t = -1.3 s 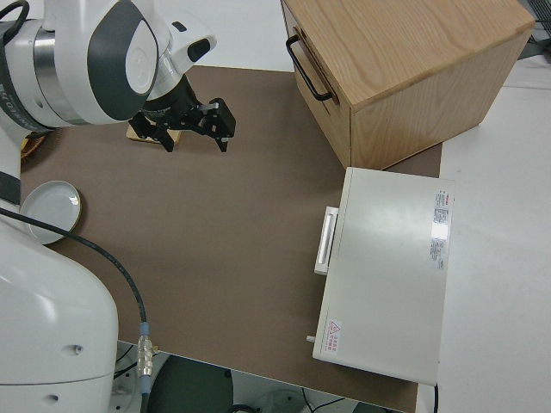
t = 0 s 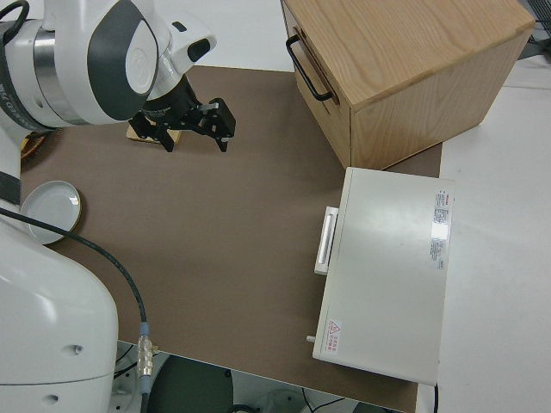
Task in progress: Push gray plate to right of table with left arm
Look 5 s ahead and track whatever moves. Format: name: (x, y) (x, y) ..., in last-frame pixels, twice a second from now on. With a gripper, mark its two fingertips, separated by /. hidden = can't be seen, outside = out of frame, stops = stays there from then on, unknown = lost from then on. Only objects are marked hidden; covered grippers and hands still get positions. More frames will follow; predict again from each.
gray plate: (50, 213) (50, 213) (50, 213) (50, 213) (50, 213) (51, 213) (52, 213) (58, 214) (70, 217) (87, 222) (115, 229)
left gripper: outside outside outside outside outside (30, 203)/(18, 209) (31, 207)/(23, 211) (35, 211)/(31, 214) (47, 216)/(42, 217) (64, 221)/(58, 221) (89, 230)/(84, 230)

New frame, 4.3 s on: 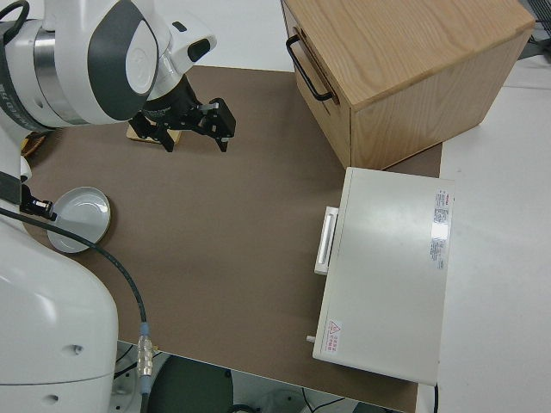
gray plate: (78, 219) (106, 227) (133, 234) (153, 237) (168, 239) (181, 240) stops
left gripper: (55, 219)/(50, 219) (81, 227)/(76, 227) (106, 236)/(102, 235) (125, 241)/(121, 240) (140, 243)/(135, 242) (149, 243)/(141, 242) (139, 233)/(110, 232) (98, 211)/(68, 211) (52, 188)/(25, 188) (28, 176)/(2, 176) outside

